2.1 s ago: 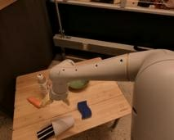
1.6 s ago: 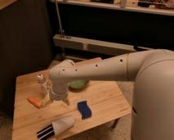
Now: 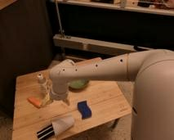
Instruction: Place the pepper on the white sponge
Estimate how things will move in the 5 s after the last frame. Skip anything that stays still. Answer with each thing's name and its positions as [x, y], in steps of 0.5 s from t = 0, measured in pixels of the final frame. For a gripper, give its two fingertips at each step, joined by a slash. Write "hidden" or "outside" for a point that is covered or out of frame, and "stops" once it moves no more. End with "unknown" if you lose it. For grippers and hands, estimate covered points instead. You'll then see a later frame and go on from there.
robot's right gripper: [44, 108]/[66, 104] [43, 100]/[64, 94] [37, 85]/[56, 76] [38, 88]/[56, 76] [42, 95]/[58, 81] [33, 99]/[48, 84] [32, 105]/[47, 90] [29, 109]/[43, 93] [28, 111]/[42, 95] [27, 111]/[40, 96] [28, 112]/[41, 97]

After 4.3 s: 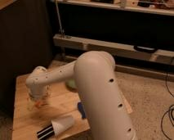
orange pepper with stem: [35, 102] [35, 102] [35, 102] [35, 102] [38, 101] [45, 100] [52, 98] [66, 98] [81, 99] [81, 98] [84, 104]
robot's right gripper: [28, 111]/[41, 96] [28, 112]/[41, 97] [30, 111]/[40, 99] [30, 112]/[40, 101] [33, 109]/[39, 102] [37, 103]/[40, 100] [50, 101]/[53, 98] [69, 102]/[72, 99] [84, 103]/[87, 101] [84, 103]/[87, 101] [85, 107]/[88, 104]

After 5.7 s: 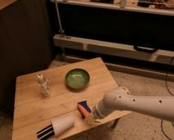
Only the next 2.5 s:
orange pepper with stem: [85, 112] [86, 111] [86, 108] [85, 108] stops
robot's right gripper: [88, 118]/[90, 116] [88, 116]/[91, 114] [88, 113]/[90, 111] [85, 114]/[91, 109] [80, 117]/[93, 106] [80, 117]/[93, 107]

